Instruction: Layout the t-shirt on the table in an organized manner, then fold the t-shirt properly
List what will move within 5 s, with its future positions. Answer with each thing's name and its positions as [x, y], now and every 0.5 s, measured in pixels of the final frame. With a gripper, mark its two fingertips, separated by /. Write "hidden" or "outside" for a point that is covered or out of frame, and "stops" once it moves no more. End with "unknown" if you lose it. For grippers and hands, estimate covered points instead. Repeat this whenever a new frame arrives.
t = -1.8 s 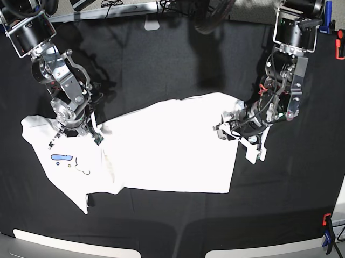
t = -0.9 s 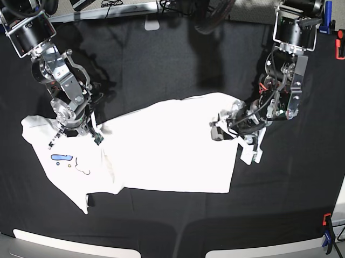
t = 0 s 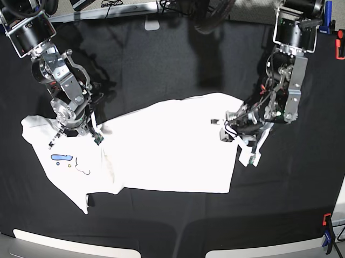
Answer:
white printed t-shirt: [137, 149] [136, 147] [132, 139] [132, 127] [130, 114] [136, 116] [137, 120] [136, 126] [136, 133] [139, 135] [140, 136]
robot's left gripper: [224, 136]/[223, 136] [219, 134]/[218, 134] [221, 106]/[220, 105] [229, 69]/[228, 69] [237, 41]/[237, 40] [253, 55]/[252, 55] [253, 89]/[253, 89] [249, 96]/[249, 96] [251, 124]/[251, 124] [247, 129]/[247, 128] [254, 130]/[241, 126]
robot's right gripper: [69, 134]/[69, 134] [78, 118]/[78, 118] [49, 88]/[49, 89] [32, 62]/[32, 63] [30, 32]/[30, 32] [27, 43]/[26, 44] outside outside outside [33, 150]/[32, 150] [36, 154]/[24, 157]

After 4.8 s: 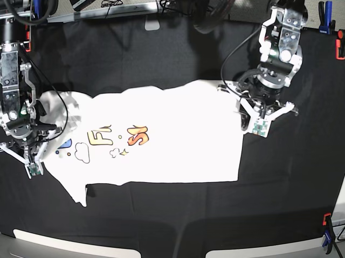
white printed t-shirt: [140, 136] [140, 136] [140, 136] [140, 136] [140, 136] [140, 136] [140, 135] [139, 133] [138, 131] [137, 113] [137, 92]
robot's left gripper: [247, 129]/[247, 129] [258, 120]/[245, 116] [201, 77]/[194, 65] [220, 85]/[216, 75] [219, 81]/[219, 81] [219, 81]/[219, 81] [219, 81]/[219, 81] [221, 86]/[221, 86] [233, 94]/[233, 93] [235, 67]/[235, 67] [237, 42]/[237, 42]
robot's right gripper: [35, 157]/[35, 157] [35, 155]/[19, 159] [44, 155]/[27, 163] [50, 134]/[33, 143] [41, 82]/[30, 96] [32, 83]/[21, 96] [49, 90]/[39, 104] [43, 93]/[37, 102] [35, 92]/[35, 93] [19, 80]/[19, 81] [22, 53]/[22, 53]

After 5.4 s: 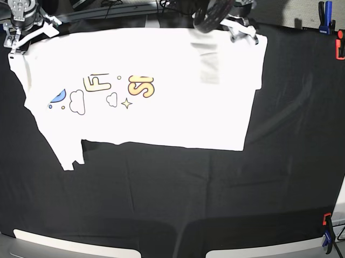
white printed t-shirt: [137, 90] [137, 90] [137, 90] [137, 90] [137, 90] [137, 90] [137, 90] [137, 90] [137, 90] [139, 102] [143, 113]
robot's left gripper: [237, 41]/[233, 34] [248, 43]/[238, 32] [252, 102]/[240, 93] [253, 174]/[238, 169] [249, 148]/[240, 148] [234, 138]/[226, 139] [224, 136]/[224, 136] [224, 138]/[223, 138] [223, 138]/[223, 138] [225, 157]/[225, 157] [237, 167]/[237, 167]
robot's right gripper: [21, 42]/[16, 57] [46, 58]/[38, 72] [52, 99]/[39, 111] [59, 127]/[45, 135] [58, 152]/[42, 155] [51, 156]/[34, 159] [54, 169]/[37, 170] [67, 158]/[53, 157] [65, 155]/[64, 155] [55, 173]/[54, 173] [51, 188]/[50, 188]

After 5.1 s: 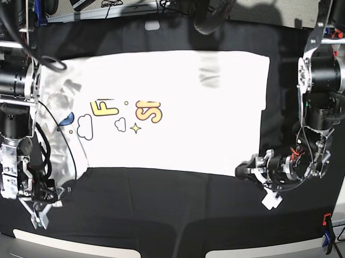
white printed t-shirt: [143, 115] [146, 114] [141, 98] [143, 94] [144, 91] [144, 91] [144, 91] [144, 91] [144, 91] [150, 92] [180, 97]
robot's left gripper: [238, 169]/[238, 169] [237, 154]/[237, 154] [238, 117]/[238, 117] [241, 101]/[241, 101] [248, 95]/[239, 86] [246, 109]/[236, 101] [273, 106]/[260, 102] [280, 91]/[272, 92] [261, 87]/[253, 88] [250, 88]/[249, 88] [293, 109]/[292, 109]
robot's right gripper: [51, 190]/[50, 190] [61, 186]/[60, 186] [43, 146]/[42, 146] [27, 111]/[26, 111] [33, 104]/[20, 106] [22, 136]/[9, 136] [35, 129]/[22, 129] [37, 133]/[24, 135] stops

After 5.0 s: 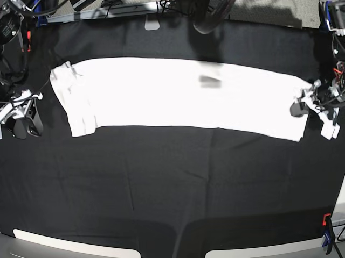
white printed t-shirt: [180, 97] [164, 96] [149, 95] [148, 94] [148, 94] [148, 94] [148, 94] [149, 95] [104, 111] [103, 117] [118, 117]
robot's left gripper: [293, 109]/[292, 109] [227, 117]/[226, 117] [188, 106]/[176, 99] [188, 110]/[170, 98] stops
robot's right gripper: [37, 133]/[24, 135] [37, 133]/[24, 135] [38, 129]/[20, 131] [32, 148]/[14, 150] [33, 150]/[10, 151] [52, 98]/[35, 95] [66, 94]/[52, 90] [86, 96]/[82, 96] [24, 119]/[22, 119] [73, 140]/[72, 141] [120, 124]/[118, 125]

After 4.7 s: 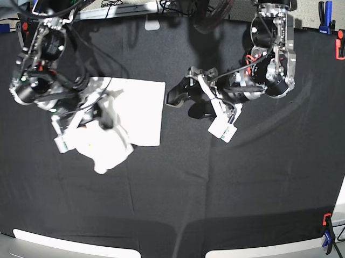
white printed t-shirt: [116, 117] [120, 117] [119, 116] [118, 116] [118, 116] [123, 115] [133, 113] [142, 111] stops
robot's left gripper: [188, 110]/[170, 98] [188, 110]/[170, 98] [188, 110]/[170, 98] [132, 100]/[117, 81] [130, 97]/[114, 80] [143, 103]/[129, 87] [178, 129]/[165, 112] [193, 140]/[180, 124] [189, 137]/[174, 118] [205, 126]/[188, 106] [246, 58]/[225, 42]
robot's right gripper: [104, 128]/[102, 128] [129, 126]/[127, 127] [154, 121]/[142, 128] [84, 172]/[70, 174] [98, 160]/[87, 159] [100, 136]/[90, 136] [107, 108]/[97, 108] [127, 93]/[116, 95] [114, 109]/[101, 113] [86, 90]/[72, 94] [86, 24]/[72, 31]

